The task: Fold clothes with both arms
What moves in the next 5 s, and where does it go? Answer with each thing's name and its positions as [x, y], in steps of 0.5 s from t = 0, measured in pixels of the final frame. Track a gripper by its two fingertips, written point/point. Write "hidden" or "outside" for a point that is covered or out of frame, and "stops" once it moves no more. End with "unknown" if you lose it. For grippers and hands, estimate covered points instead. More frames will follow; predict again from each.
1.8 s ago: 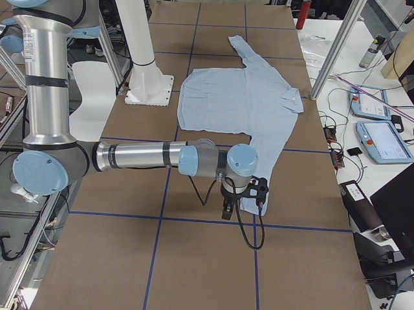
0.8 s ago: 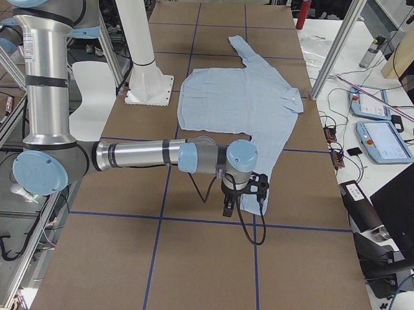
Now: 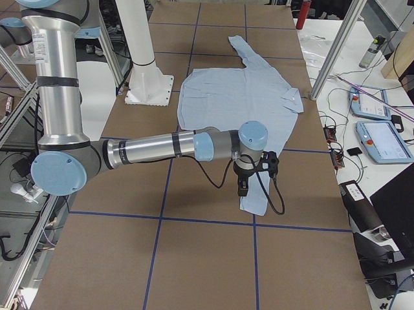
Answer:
light blue long-sleeved shirt: [243, 110] [243, 110] [243, 110] [243, 110] [243, 110] [243, 110] [243, 110] [243, 109] [243, 109] [243, 105] [241, 100]
robot's right gripper: [240, 171]/[240, 191] [241, 175]/[244, 194] [251, 189]/[256, 208] [249, 196]/[254, 214] [246, 200]/[250, 216] [245, 202]/[248, 216] [245, 204]/[247, 213] [247, 206]/[247, 206] [252, 189]/[252, 189] [263, 145]/[264, 145] [264, 95]/[264, 95]

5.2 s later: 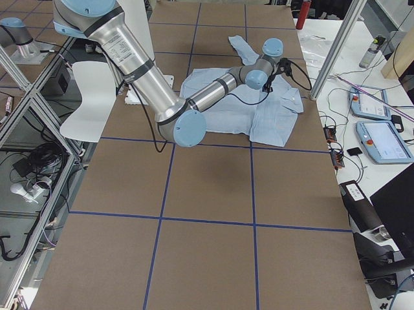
robot's left gripper: outside outside outside outside outside [230, 10]/[233, 13] [227, 22]/[231, 26] [229, 27]/[232, 31] [230, 29]/[233, 33] [230, 33]/[232, 37] [229, 34]/[231, 38]
robot's right gripper: [264, 87]/[264, 87] [262, 73]/[262, 73] [253, 72]/[254, 74] [244, 66]/[249, 73] [248, 62]/[252, 71] [256, 78]/[258, 90] [258, 94]/[260, 108] [255, 102]/[259, 116] stops

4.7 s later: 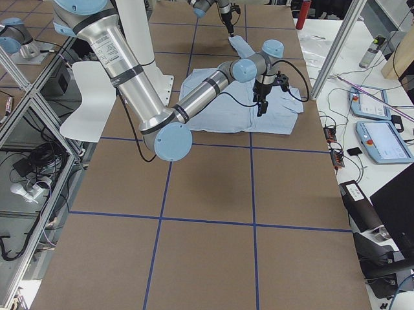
robot's left gripper: [229, 34]/[232, 37] [229, 34]/[231, 38] [229, 35]/[231, 38] [228, 36]/[230, 39] [228, 37]/[230, 40] [228, 38]/[230, 40] [229, 39]/[229, 40] [232, 37]/[232, 37] [246, 24]/[246, 24] [262, 20]/[262, 20] [268, 37]/[268, 37]
robot's right gripper: [255, 103]/[259, 116] [255, 102]/[259, 116] [255, 102]/[259, 115] [254, 103]/[258, 116] [254, 103]/[258, 116] [254, 103]/[258, 116] [254, 103]/[258, 116] [253, 103]/[257, 116] [252, 104]/[256, 117] [251, 111]/[255, 126] [250, 121]/[253, 136]

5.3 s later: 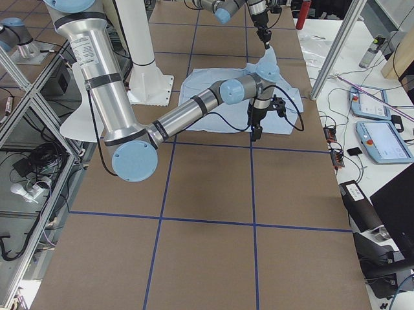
robot's left gripper: [267, 50]/[267, 50] [258, 67]/[258, 67] [249, 85]/[249, 85] [244, 99]/[246, 101] [246, 95]/[251, 99] [253, 94]/[258, 98] [252, 97]/[257, 101] [250, 99]/[254, 103] [249, 101]/[253, 105] [250, 102]/[254, 106] [251, 106]/[255, 108]

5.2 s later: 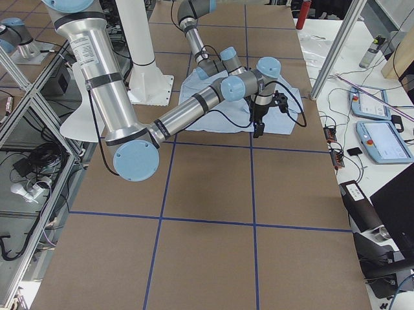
robot's left gripper: [251, 107]/[254, 109] [252, 103]/[255, 105] [240, 81]/[244, 84] [225, 53]/[226, 57] [218, 42]/[218, 46] stops
robot's right gripper: [252, 122]/[256, 137] [251, 117]/[255, 133] [243, 108]/[244, 124] [222, 110]/[221, 126] [201, 117]/[198, 131] [188, 118]/[186, 131] [186, 119]/[184, 132] [186, 120]/[184, 133] [184, 123]/[182, 135] stops

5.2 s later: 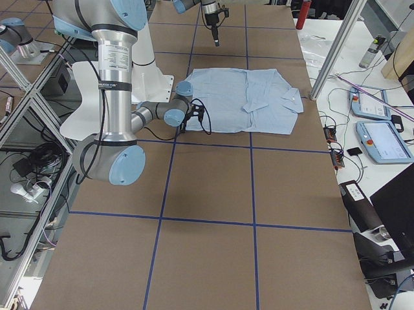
robot's left gripper: [217, 43]/[218, 47] [218, 44]/[218, 48] [217, 44]/[218, 48] [211, 49]/[212, 54] [197, 59]/[199, 64] [193, 67]/[195, 73] [195, 68]/[197, 73] [195, 69]/[197, 73] [194, 70]/[196, 74] [195, 73]/[196, 74] [199, 69]/[199, 69]
robot's right gripper: [184, 127]/[183, 133] [185, 129]/[184, 132] [186, 129]/[186, 129] [188, 124]/[188, 124] [190, 124]/[190, 124] [191, 123]/[191, 123] [192, 123]/[192, 123] [192, 123]/[192, 123] [193, 122]/[193, 122] stops

